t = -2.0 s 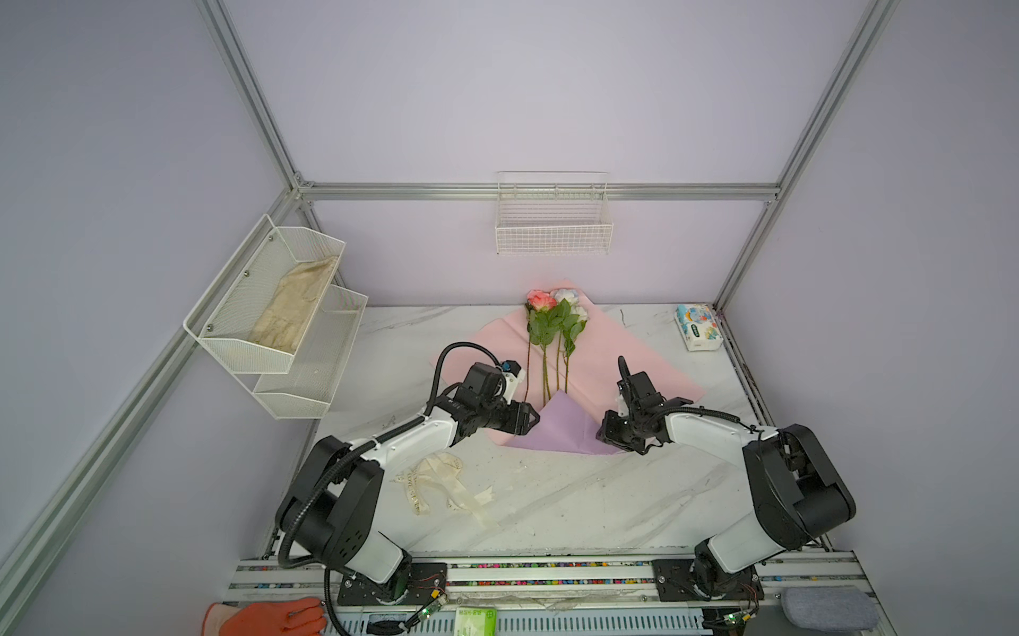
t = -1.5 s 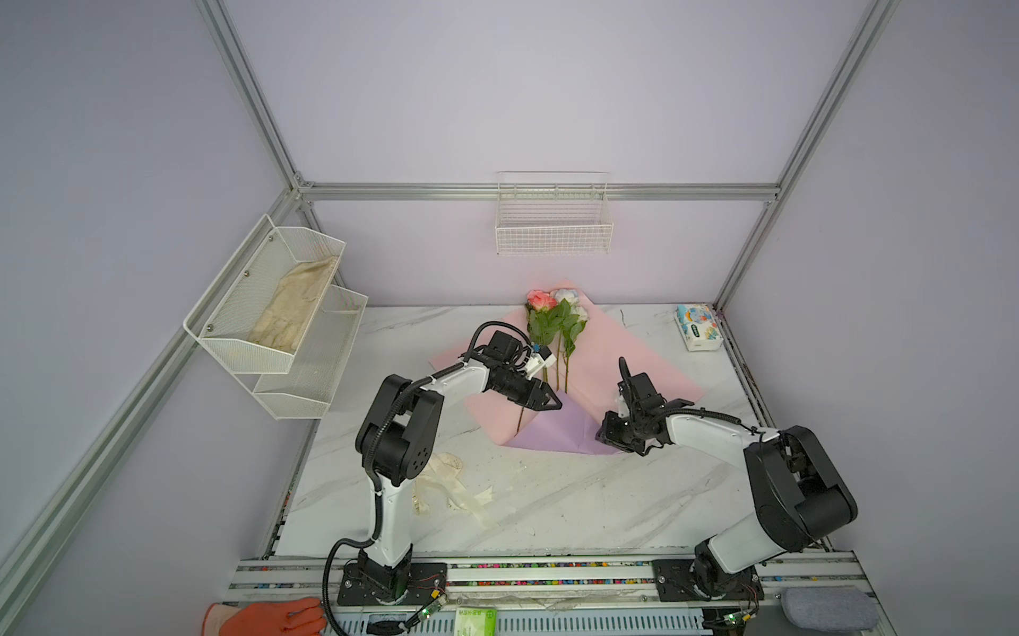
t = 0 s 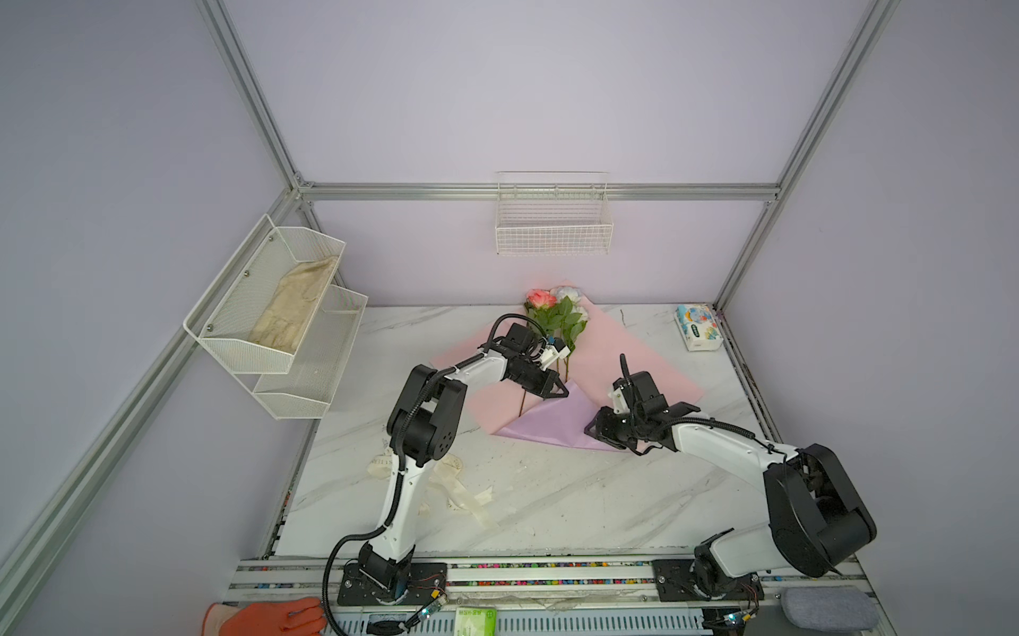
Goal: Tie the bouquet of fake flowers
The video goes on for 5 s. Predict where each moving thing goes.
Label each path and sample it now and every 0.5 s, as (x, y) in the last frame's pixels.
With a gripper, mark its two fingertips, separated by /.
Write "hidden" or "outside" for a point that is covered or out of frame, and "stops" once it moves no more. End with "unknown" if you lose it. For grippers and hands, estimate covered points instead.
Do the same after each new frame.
robot's left gripper: (568, 394)/(568, 394) (566, 403)/(566, 403) (559, 396)/(569, 398) (541, 398)/(547, 399) (532, 437)/(538, 437) (522, 438)/(529, 438) (505, 438)/(512, 437) (505, 438)/(512, 437) (505, 438)/(513, 437) (506, 438)/(513, 437) (497, 438)/(510, 436)
robot's right gripper: (585, 431)/(595, 435) (568, 441)/(576, 444) (572, 443)/(579, 446) (573, 444)/(580, 447) (573, 444)/(581, 446) (592, 452)/(601, 455) (610, 454)/(618, 458) (601, 432)/(606, 435) (617, 451)/(622, 453) (547, 417)/(554, 419) (538, 434)/(544, 435)

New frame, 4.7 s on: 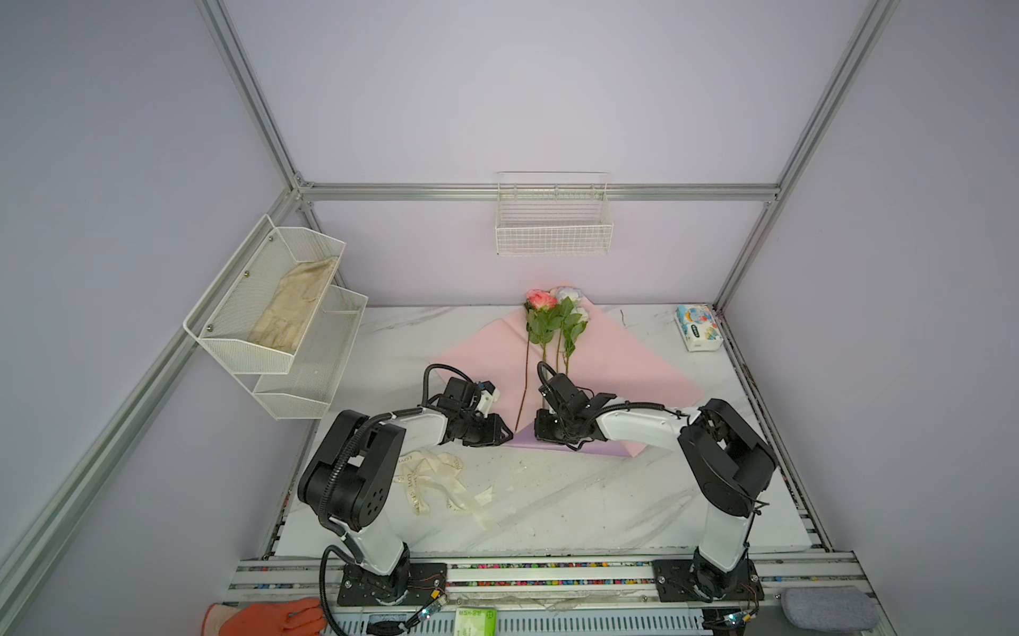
pink and purple wrapping paper: (565, 377) (565, 377) (565, 377) (567, 377) (570, 377) (573, 377) (578, 375) (588, 374) (593, 378) stops
robot's left gripper: (505, 438)/(513, 437) (476, 424)/(494, 419) (450, 396)/(468, 386) (458, 380)/(474, 369) (475, 382)/(483, 373) (483, 372)/(484, 371) (497, 369)/(497, 369) (517, 357)/(517, 357) (535, 356)/(535, 356) (545, 360)/(545, 360) (545, 364)/(545, 363)
robot's right gripper: (536, 431)/(542, 433) (538, 434)/(544, 435) (538, 435)/(544, 436) (538, 435)/(544, 436) (535, 435)/(543, 436) (524, 430)/(530, 431) (528, 437)/(533, 438) (528, 437)/(533, 438) (537, 430)/(546, 433) (530, 405)/(549, 412) (531, 397)/(538, 400)

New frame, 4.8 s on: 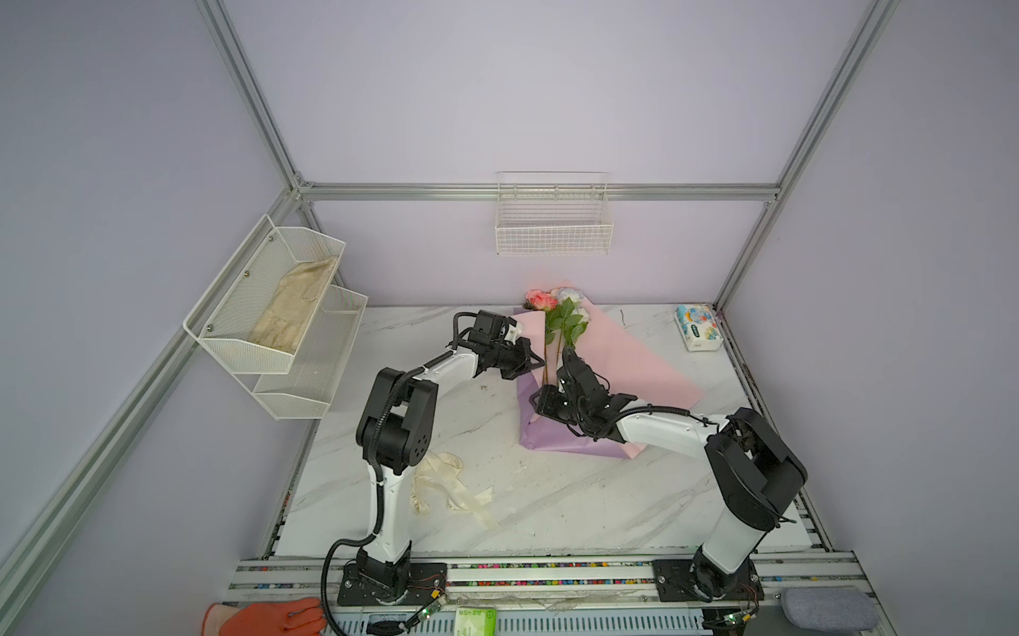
robot's left gripper: (545, 363)/(545, 363) (544, 367)/(548, 364) (530, 362)/(537, 358) (536, 411)/(539, 409) (546, 433)/(548, 432) (544, 428)/(551, 425) (543, 434)/(546, 433) (540, 449)/(542, 448) (540, 438)/(546, 436) (537, 447)/(543, 445) (539, 452)/(544, 451)
robot's right gripper: (531, 398)/(543, 404) (536, 401)/(537, 402) (553, 409)/(553, 409) (553, 410)/(555, 411) (559, 403)/(562, 405) (565, 404)/(565, 404) (571, 409)/(571, 409) (572, 410)/(573, 410) (573, 409)/(574, 409) (577, 414)/(577, 415) (581, 416)/(581, 416)

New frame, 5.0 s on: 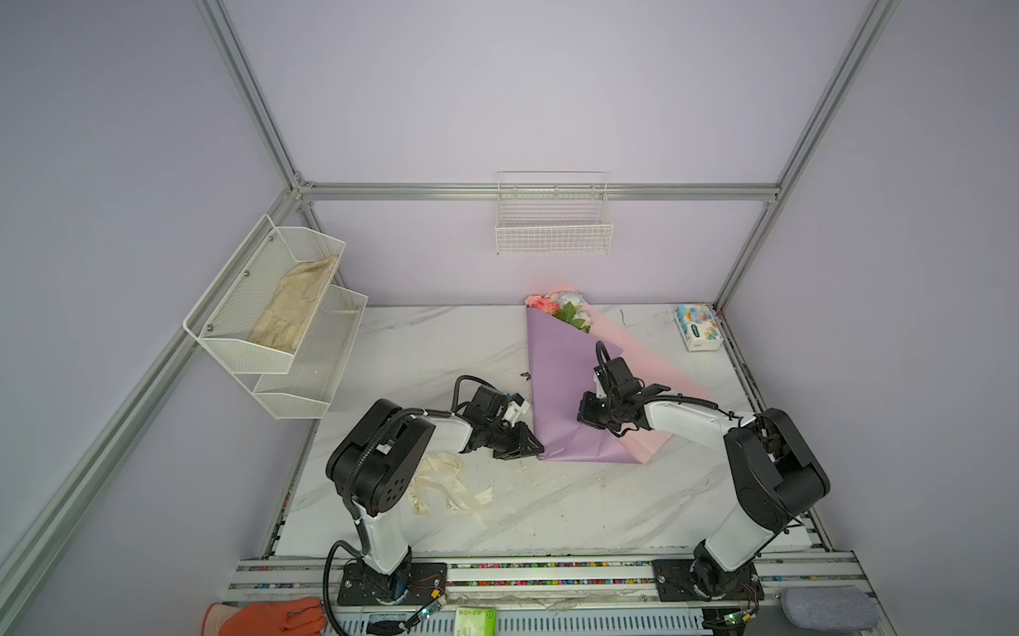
robot's left gripper: (539, 452)/(544, 451) (552, 423)/(556, 422) (563, 443)/(566, 442) (563, 444)/(566, 443) (563, 441)/(566, 441) (537, 374)/(540, 372) (545, 366)/(548, 365) (539, 355)/(543, 352) (514, 331)/(519, 328) (544, 332)/(548, 330) (593, 427)/(597, 427)
robot's right gripper: (581, 416)/(581, 416) (582, 416)/(582, 417) (578, 409)/(588, 413) (569, 413)/(571, 414) (563, 424)/(564, 424) (566, 425)/(567, 425) (572, 432)/(572, 432) (582, 437)/(582, 437) (582, 439)/(582, 439) (575, 409)/(584, 412) (631, 402)/(642, 410)

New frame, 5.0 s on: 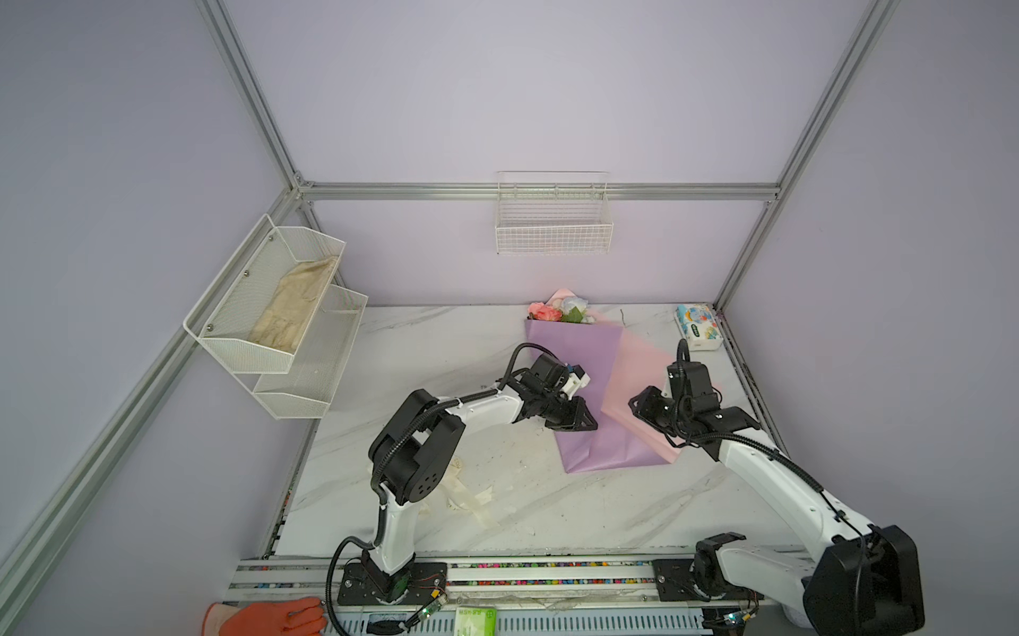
pink and purple wrapping paper: (613, 393) (614, 392) (615, 391) (616, 391) (616, 390) (615, 388) (612, 387) (608, 384) (608, 380) (605, 374) (602, 367)
robot's left gripper: (593, 427)/(597, 427) (602, 449)/(606, 449) (606, 456)/(609, 456) (605, 461)/(610, 461) (609, 466)/(614, 467) (611, 468)/(616, 469) (610, 466)/(615, 467) (608, 462)/(612, 463) (606, 459)/(610, 460) (606, 458)/(609, 459) (604, 446)/(607, 446)
robot's right gripper: (631, 402)/(642, 410) (672, 431)/(682, 441) (681, 431)/(691, 446) (686, 424)/(697, 440) (683, 419)/(694, 433) (681, 412)/(692, 426) (679, 408)/(690, 425) (670, 403)/(676, 417) (666, 410)/(670, 429) (670, 396)/(674, 410) (667, 379)/(668, 381)

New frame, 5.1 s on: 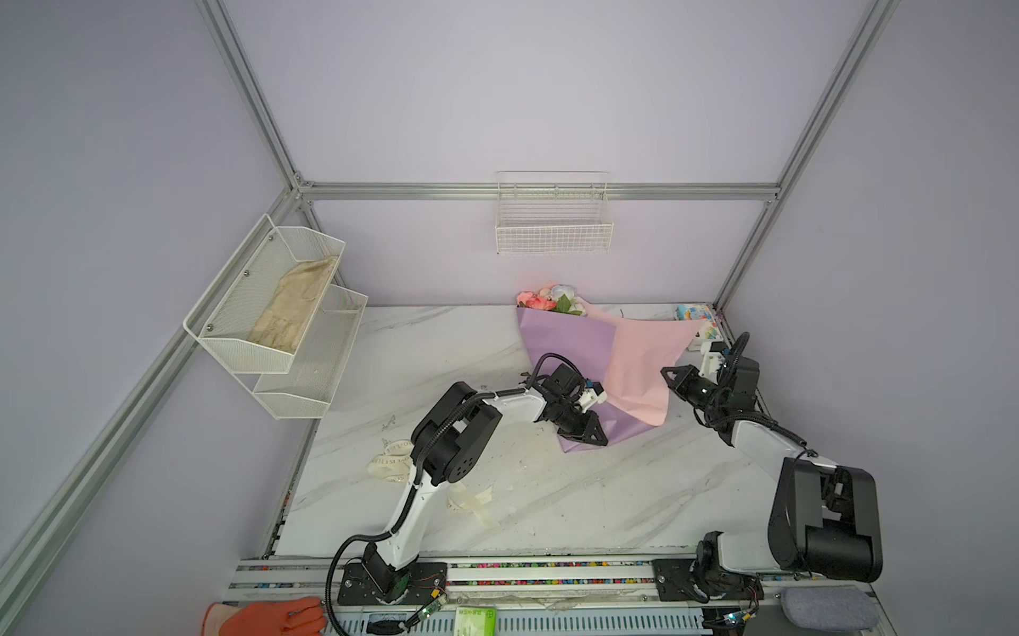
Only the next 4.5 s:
pink and purple wrapping paper: (602, 366) (600, 365) (589, 361) stops
robot's left gripper: (603, 443)/(607, 443) (601, 432)/(605, 432) (601, 432)/(604, 431) (589, 421)/(594, 421) (596, 415)/(600, 414) (599, 417)/(603, 416) (597, 404)/(601, 402) (597, 415)/(601, 414) stops
robot's right gripper: (663, 370)/(664, 371) (657, 366)/(658, 367) (633, 354)/(633, 354) (602, 346)/(603, 347) (601, 346)/(602, 346) (596, 356)/(597, 356) (600, 351)/(615, 362) (615, 381)/(631, 393) (628, 394)/(633, 397) (587, 376)/(590, 377)

